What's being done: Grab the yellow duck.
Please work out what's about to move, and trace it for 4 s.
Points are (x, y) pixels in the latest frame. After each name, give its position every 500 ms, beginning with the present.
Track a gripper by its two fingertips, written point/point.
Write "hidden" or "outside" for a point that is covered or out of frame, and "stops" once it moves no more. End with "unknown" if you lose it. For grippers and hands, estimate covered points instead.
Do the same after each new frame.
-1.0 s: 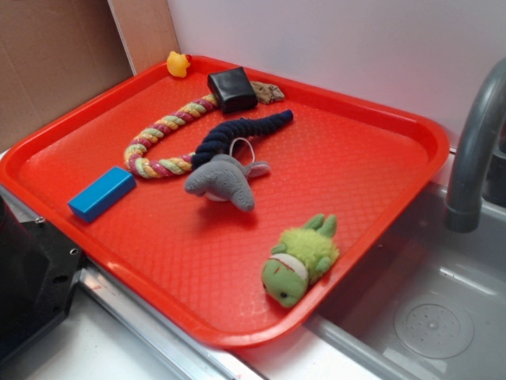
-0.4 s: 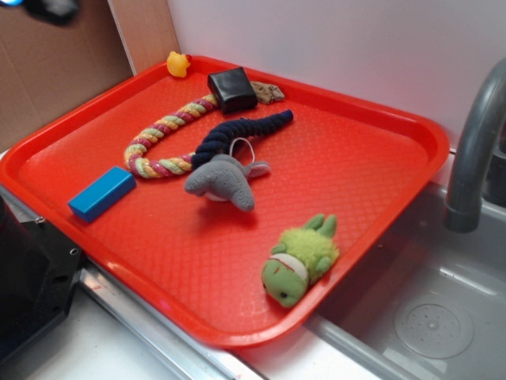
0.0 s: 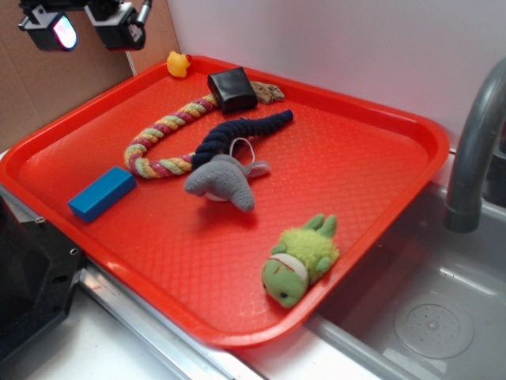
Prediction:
robot's right gripper: (76, 51)/(132, 49) (78, 49)/(134, 46) (140, 67)/(187, 66) (157, 55)/(203, 54) (154, 70)/(198, 69) (156, 73)/(199, 74) (155, 72)/(182, 72) (146, 60)/(161, 61) (132, 36)/(146, 36)

